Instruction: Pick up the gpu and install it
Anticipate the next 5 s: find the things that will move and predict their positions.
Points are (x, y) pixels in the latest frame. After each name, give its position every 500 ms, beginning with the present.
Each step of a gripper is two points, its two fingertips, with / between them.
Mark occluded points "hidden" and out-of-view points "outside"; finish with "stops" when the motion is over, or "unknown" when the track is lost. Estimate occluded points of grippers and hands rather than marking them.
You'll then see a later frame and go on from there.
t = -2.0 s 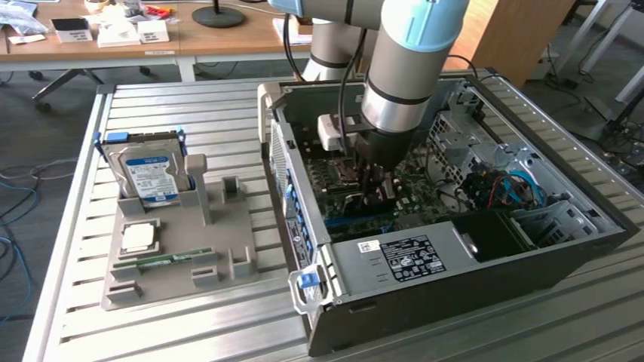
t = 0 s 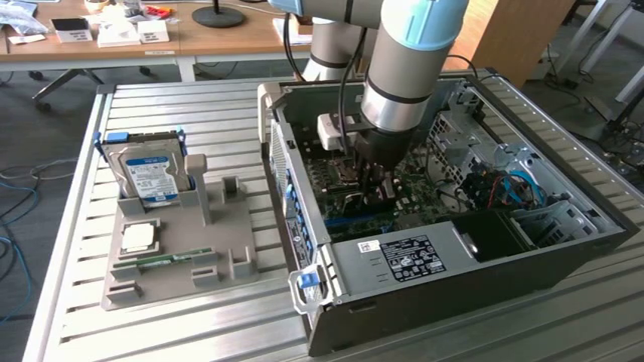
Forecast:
gripper: (364, 195)/(367, 204) (364, 195)/(367, 204) (363, 196)/(367, 204) (363, 196)/(367, 204) (363, 197)/(367, 205) (363, 197)/(366, 205) (363, 197)/(366, 205) (363, 197)/(366, 205) (358, 177)/(375, 218) stops

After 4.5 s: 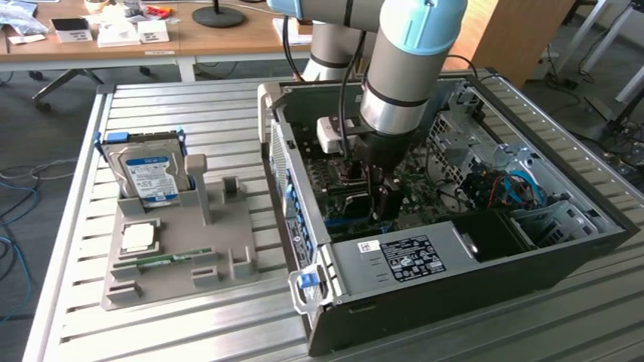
gripper: (358, 177)/(375, 218) (358, 177)/(375, 218) (358, 177)/(375, 218) (358, 177)/(375, 218) (358, 177)/(375, 218) (359, 182)/(373, 217) (360, 188)/(370, 213) (361, 191)/(369, 211) stops

